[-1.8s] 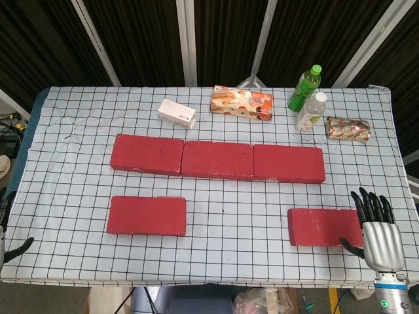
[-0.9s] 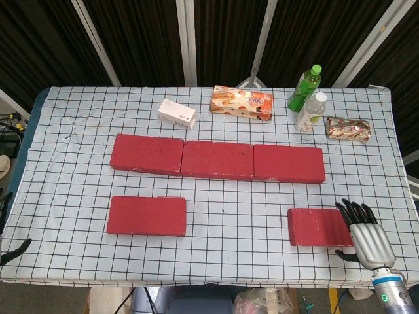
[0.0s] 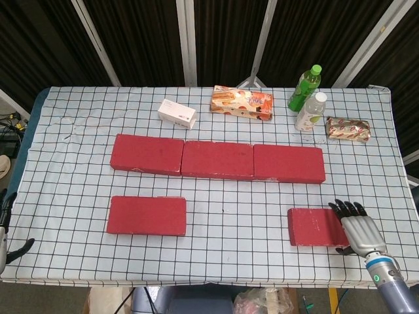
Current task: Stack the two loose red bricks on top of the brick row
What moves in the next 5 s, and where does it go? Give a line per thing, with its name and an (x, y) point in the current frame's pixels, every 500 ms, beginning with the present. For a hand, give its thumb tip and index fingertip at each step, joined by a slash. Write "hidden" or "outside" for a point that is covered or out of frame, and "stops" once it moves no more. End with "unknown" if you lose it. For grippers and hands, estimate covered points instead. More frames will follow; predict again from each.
red brick: (330, 228) (330, 227) (330, 226) (331, 223) (325, 202) (304, 173) (258, 158) stops
left robot hand: (33, 239)/(16, 193) (33, 239)/(15, 192) (33, 238)/(15, 192) (33, 238)/(15, 191) (32, 237)/(13, 190) (29, 235)/(9, 189) (26, 234)/(2, 189) stops
right robot hand: (336, 249)/(329, 204) (330, 248)/(322, 204) (325, 247)/(317, 203) (325, 243)/(317, 202) (318, 223)/(310, 181) (297, 194)/(288, 150) (252, 177)/(240, 136) (251, 172)/(242, 133) stops

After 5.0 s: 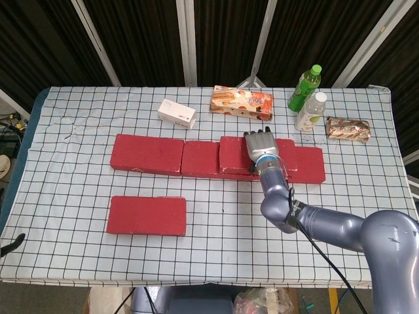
left robot hand: (24, 234)/(1, 190) (24, 235)/(1, 190) (24, 235)/(1, 190) (22, 234)/(0, 190) (44, 236)/(31, 190) (69, 236)/(64, 190) (101, 233)/(109, 187) (128, 236)/(142, 192) (134, 235)/(150, 193) stops
right robot hand: (251, 172)/(245, 133) (251, 173)/(245, 134) (251, 173)/(245, 133) (251, 169)/(245, 126) (301, 197)/(304, 151) (341, 223)/(353, 174) (345, 236)/(358, 188) (346, 237)/(359, 189) (347, 238)/(359, 190) (350, 238)/(363, 190) (351, 237)/(365, 190)

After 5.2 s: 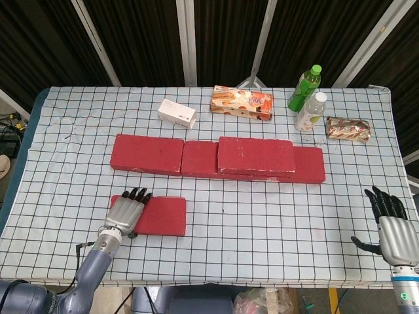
red brick: (147, 216) (148, 210) (151, 190) (156, 163) (167, 144) (173, 146) (177, 149) (178, 150) stops
left robot hand: (136, 235)/(151, 194) (139, 229)/(152, 189) (141, 210)/(154, 169) (146, 183)/(159, 142) (156, 164)/(170, 123) (163, 165)/(177, 125) (167, 167)/(180, 128) (169, 167)/(182, 129) stops
right robot hand: (352, 237)/(365, 190) (353, 237)/(367, 190) (349, 235)/(363, 188) (348, 232)/(364, 186) (352, 229)/(371, 185) (356, 228)/(376, 184) stops

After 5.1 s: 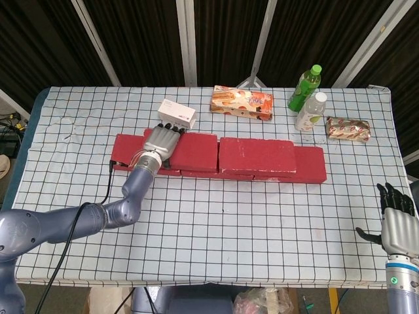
left robot hand: (169, 167)/(184, 130) (168, 168)/(182, 130) (168, 167)/(181, 130) (169, 168)/(182, 129) (167, 168)/(181, 128) (151, 168)/(165, 127) (108, 172)/(118, 134) (117, 174)/(127, 137) (127, 173)/(136, 138) (129, 172)/(137, 136) (131, 171)/(139, 135)

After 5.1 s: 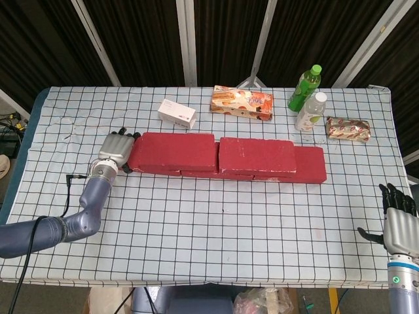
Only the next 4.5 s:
left robot hand: (132, 171)/(139, 135) (133, 171)/(142, 135) (135, 171)/(143, 134) (133, 171)/(141, 134) (131, 173)/(139, 136) (134, 173)/(143, 137) (136, 173)/(145, 137) (137, 174)/(146, 138) (137, 175)/(147, 138) (119, 177)/(125, 139)

